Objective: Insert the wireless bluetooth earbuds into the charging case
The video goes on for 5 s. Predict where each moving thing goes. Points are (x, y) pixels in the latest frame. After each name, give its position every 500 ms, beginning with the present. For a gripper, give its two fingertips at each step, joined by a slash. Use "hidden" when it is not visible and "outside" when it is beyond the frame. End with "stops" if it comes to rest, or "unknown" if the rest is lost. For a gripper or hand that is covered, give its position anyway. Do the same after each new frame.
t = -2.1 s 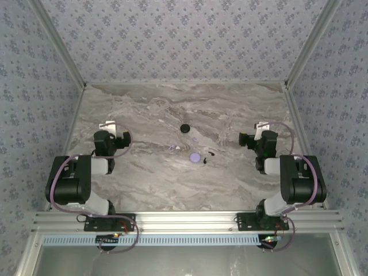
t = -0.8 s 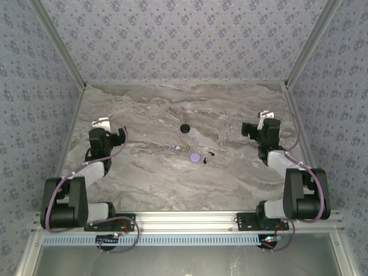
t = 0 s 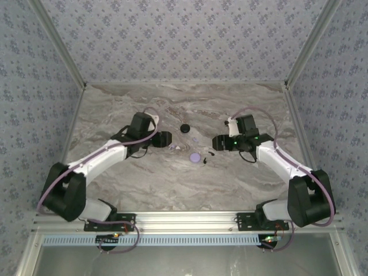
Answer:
robot's left gripper: (160, 137)/(170, 138) (183, 147)/(186, 147) (186, 152)/(187, 152) (187, 153)/(188, 153) (186, 157)/(188, 157) (183, 155)/(187, 155) (182, 162)/(189, 160) (185, 160)/(192, 158) (186, 161)/(194, 159) (189, 160)/(195, 158) (190, 160)/(194, 157)
robot's right gripper: (214, 143)/(225, 143) (205, 155)/(208, 155) (200, 161)/(201, 161) (198, 158)/(199, 158) (197, 154)/(198, 154) (196, 152)/(198, 152) (196, 154)/(200, 154) (197, 156)/(200, 157) stops

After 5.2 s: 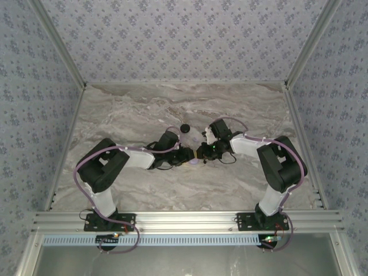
purple charging case: (194, 160) (194, 160) (194, 159) (190, 151) (184, 132) (185, 130) stops
robot's left gripper: (190, 159)/(194, 157) (190, 159)/(194, 156) (192, 157)/(194, 156) (187, 149)/(189, 148) (181, 130)/(183, 130) (183, 126)/(185, 126) (184, 126)/(185, 126) (184, 126)/(185, 126) (183, 129)/(186, 129) stops
robot's right gripper: (197, 157)/(199, 157) (197, 157)/(199, 158) (198, 157)/(200, 157) (201, 147)/(206, 148) (201, 132)/(205, 133) (194, 126)/(197, 127) (188, 127)/(190, 128) stops

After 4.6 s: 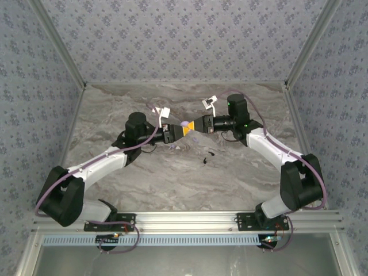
purple charging case: (186, 127) (186, 128) (185, 131) (185, 135) (187, 138) (188, 140) (182, 136) (180, 137) (179, 138) (177, 139) (175, 140)
robot's left gripper: (185, 130)/(188, 130) (185, 130)/(187, 130) (181, 131)/(184, 133) (184, 134)/(186, 138) (186, 137)/(188, 141) (188, 142)/(189, 146) (181, 137)/(182, 140) (180, 139)/(182, 142) (177, 139)/(179, 142) (176, 141)/(178, 144) (175, 142)/(177, 144)
robot's right gripper: (188, 126)/(189, 126) (188, 127)/(190, 127) (195, 130)/(201, 128) (191, 138)/(197, 134) (192, 138)/(199, 134) (196, 132)/(204, 129) (207, 131)/(217, 131) (205, 134)/(208, 133) (199, 135)/(201, 135) (197, 139)/(199, 139) (195, 141)/(196, 141)

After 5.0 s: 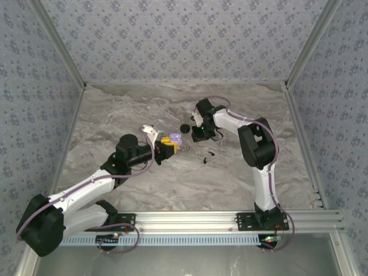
purple charging case: (175, 140) (175, 142) (175, 141) (175, 141) (175, 141) (174, 141) (175, 141) (175, 141) (178, 139) (181, 133) (182, 128)
purple earbud: hidden hidden hidden hidden hidden hidden hidden hidden (201, 126) (200, 117) (196, 115)
robot's left gripper: (175, 142)/(177, 144) (174, 143)/(177, 146) (174, 143)/(177, 145) (174, 143)/(176, 145) (174, 143)/(176, 145) (174, 142)/(176, 145) (173, 143)/(176, 145) (174, 143)/(177, 146) (177, 141)/(180, 143) (180, 136)/(183, 138) (184, 127)/(186, 129)
robot's right gripper: (195, 141)/(196, 140) (191, 142)/(195, 141) (187, 139)/(193, 137) (187, 141)/(192, 139) (188, 143)/(192, 141) (188, 142)/(192, 141) (189, 142)/(192, 141) (197, 139)/(199, 139) (201, 126)/(203, 127) (201, 112)/(202, 112) (196, 112)/(197, 112)

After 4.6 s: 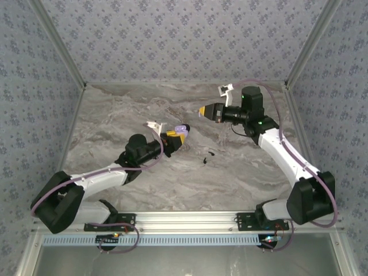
purple charging case: (181, 131) (183, 128) (184, 124) (184, 122) (185, 123) (186, 122) (186, 123) (187, 126) (188, 132) (186, 140) (182, 142)
purple earbud: (200, 114) (196, 116) (192, 117) (190, 118) (189, 120) (189, 121) (189, 124) (190, 127) (192, 137) (195, 149) hidden
robot's left gripper: (181, 134)/(184, 135) (184, 126)/(187, 128) (184, 124)/(187, 127) (185, 124)/(187, 127) (186, 125)/(189, 127) (187, 125)/(189, 127) (185, 123)/(187, 125) (187, 125)/(189, 126) (189, 136)/(191, 137) (187, 143)/(189, 143) (182, 142)/(184, 142)
robot's right gripper: (200, 110)/(201, 110) (194, 113)/(195, 113) (190, 113)/(192, 113) (189, 114)/(190, 113) (188, 115)/(190, 114) (187, 116)/(189, 115) (187, 118)/(189, 117) (188, 119)/(189, 118) (192, 135)/(194, 134) (194, 150)/(196, 150) (196, 153)/(200, 153)

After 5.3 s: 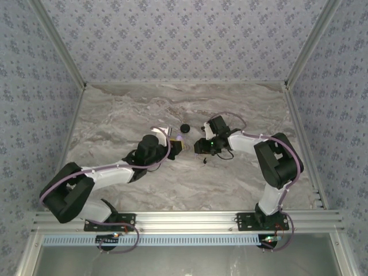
purple charging case: (179, 141) (175, 139) (177, 134) (178, 131) (181, 135) (183, 134) (184, 133) (185, 132) stops
robot's left gripper: (179, 142)/(182, 142) (175, 140)/(177, 141) (176, 136)/(177, 138) (177, 133)/(179, 136) (182, 135)/(183, 138) (183, 135)/(184, 138) (183, 136)/(185, 138) (187, 133)/(189, 137) (188, 136)/(190, 139) (189, 136)/(191, 138) (189, 132)/(191, 134)
robot's right gripper: (196, 150)/(202, 150) (195, 138)/(201, 138) (191, 129)/(195, 129) (183, 132)/(186, 130) (181, 129)/(183, 128) (182, 130)/(185, 128) (184, 132)/(186, 131) (187, 130)/(189, 128) (190, 132)/(192, 131) (191, 133)/(194, 131) (196, 130)/(201, 126)

